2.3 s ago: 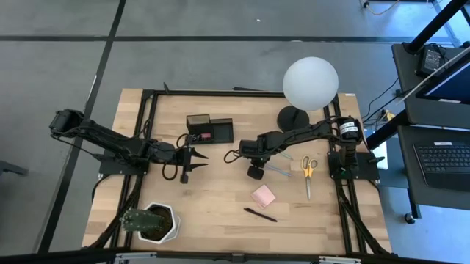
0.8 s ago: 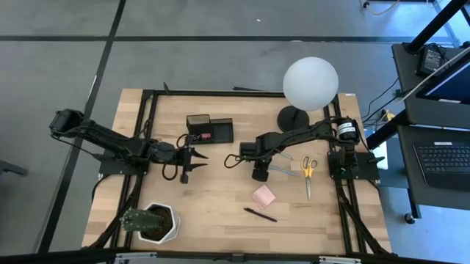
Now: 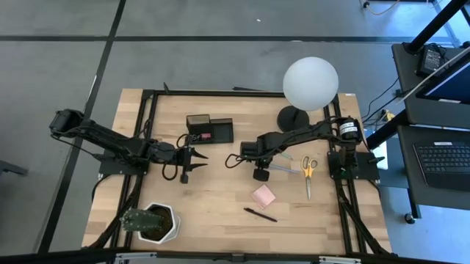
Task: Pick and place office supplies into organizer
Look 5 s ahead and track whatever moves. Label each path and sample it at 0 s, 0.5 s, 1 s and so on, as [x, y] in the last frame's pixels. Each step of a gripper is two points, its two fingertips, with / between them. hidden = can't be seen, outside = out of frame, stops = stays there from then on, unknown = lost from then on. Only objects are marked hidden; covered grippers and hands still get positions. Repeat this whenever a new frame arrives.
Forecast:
light blue pen: [283, 169] [271, 166] [243, 147] [212, 117] [200, 109] [200, 115] [200, 121] [201, 122] stops
robot's left gripper: [209, 159]/[208, 164] [209, 159]/[208, 164] [206, 161]/[206, 166] [195, 172]/[194, 177] [195, 172]/[194, 177] [195, 172]/[194, 177] [195, 172]/[194, 177] [195, 172]/[194, 177] [195, 172]/[194, 176] [196, 169]/[196, 173] [197, 169]/[196, 173]
robot's right gripper: [260, 165]/[260, 165] [250, 162]/[250, 162] [229, 143]/[229, 143] [203, 103]/[203, 103] [198, 107]/[198, 106] [198, 113]/[198, 112] [200, 115]/[200, 114] [205, 120]/[206, 116] [245, 127]/[246, 123] [253, 139]/[253, 136] [257, 147]/[257, 143]

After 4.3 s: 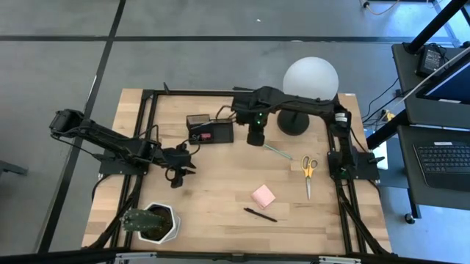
robot's right gripper: [254, 134]/[255, 131] [257, 146]/[258, 143] [257, 142]/[257, 138] [257, 143]/[257, 139] [257, 145]/[258, 141] [256, 145]/[257, 142] [255, 147]/[256, 143] [257, 145]/[257, 145] [255, 146]/[255, 146] [252, 146]/[252, 146] [249, 144]/[249, 144]

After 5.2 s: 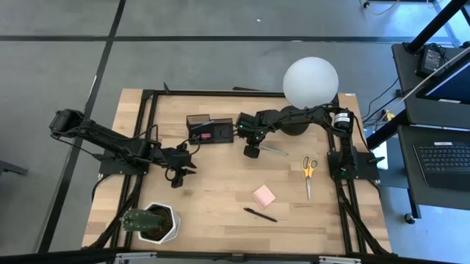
mint green pen: [269, 149] [266, 147] hidden hidden [193, 114] [195, 116] [195, 117] [194, 120] stops
robot's right gripper: [249, 144]/[249, 144] [247, 141]/[247, 141] [222, 108]/[222, 108] [196, 101]/[196, 101] [188, 106]/[188, 106] [190, 109]/[190, 109] [194, 110]/[194, 110] [196, 111]/[196, 110] [197, 109]/[197, 103] [237, 145]/[235, 139] [244, 183]/[243, 176]

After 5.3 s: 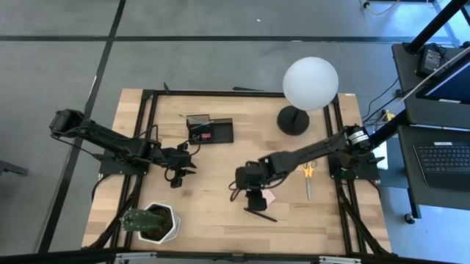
robot's right gripper: [246, 198]/[245, 191] [246, 208]/[245, 201] [246, 213]/[246, 206] [249, 216]/[249, 209] [251, 212]/[251, 208] [250, 211]/[250, 210] [251, 214]/[251, 212] [251, 216]/[251, 211] [251, 213]/[251, 212] [247, 210]/[247, 209] [226, 181]/[226, 180]

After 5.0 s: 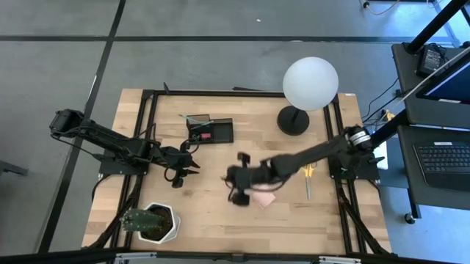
black pen: hidden [206, 131] [202, 115] [195, 116] [193, 120] stops
robot's right gripper: [226, 181]/[226, 180] [204, 127]/[204, 126] [197, 108]/[197, 107] [184, 108]/[184, 107] [187, 117]/[187, 115] [187, 118]/[188, 115] [187, 118]/[188, 115] [200, 124]/[200, 120] [243, 161]/[244, 157] [252, 195]/[254, 191] [255, 215]/[259, 204]

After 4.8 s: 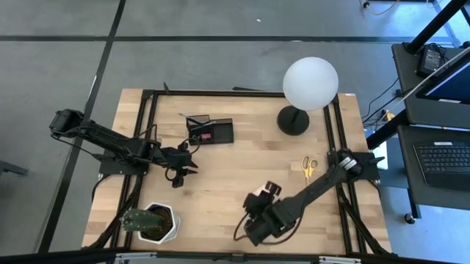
robot's left gripper: [198, 168]/[198, 172] [198, 168]/[198, 173] [198, 168]/[198, 173] [198, 168]/[198, 173] [198, 168]/[198, 173] [199, 168]/[198, 173] [201, 168]/[201, 173] [214, 175]/[213, 180] [240, 182]/[238, 186] [249, 188]/[247, 192] [252, 188]/[251, 192]
robot's right gripper: [253, 208]/[257, 199] [257, 213]/[262, 202] [258, 208]/[264, 197] [259, 206]/[264, 198] [261, 204]/[264, 199] [263, 201]/[264, 200] [265, 200]/[265, 200] [261, 202]/[261, 202] [258, 204]/[258, 204] stops

